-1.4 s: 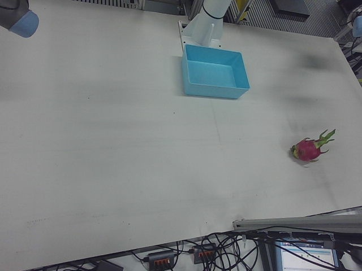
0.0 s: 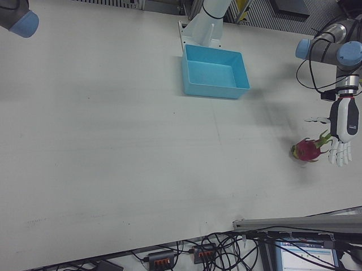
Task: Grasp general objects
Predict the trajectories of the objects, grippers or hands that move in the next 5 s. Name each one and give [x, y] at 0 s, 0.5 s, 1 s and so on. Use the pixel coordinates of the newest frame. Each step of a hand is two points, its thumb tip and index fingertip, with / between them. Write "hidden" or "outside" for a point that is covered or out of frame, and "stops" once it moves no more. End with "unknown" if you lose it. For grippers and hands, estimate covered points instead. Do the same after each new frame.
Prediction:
white five-fingered robot hand: [305, 120]/[339, 166] [329, 112]/[352, 159] [344, 106]/[359, 155] [323, 113]/[348, 161] [302, 119]/[336, 167] [299, 125]/[334, 171] [297, 131]/[332, 174] [296, 134]/[330, 174] [296, 134]/[328, 174] [297, 135]/[328, 174] [301, 135]/[331, 172]

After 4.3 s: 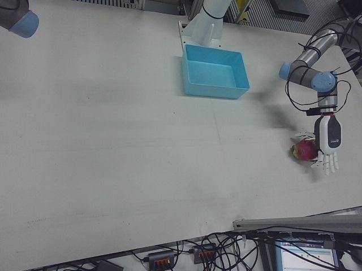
pink dragon fruit: [309, 149] [312, 148] [316, 147] [341, 138] [338, 126] [321, 114] [291, 93] [268, 78] [249, 67] [229, 55] [220, 61]
white five-fingered robot hand: [295, 135]/[327, 174] [299, 135]/[330, 173] [303, 135]/[333, 171] [328, 127]/[354, 160] [326, 113]/[342, 145] [311, 98]/[314, 131] [292, 78]/[282, 109] [272, 65]/[257, 91] [253, 55]/[236, 77] [233, 46]/[215, 63] [232, 44]/[211, 62]

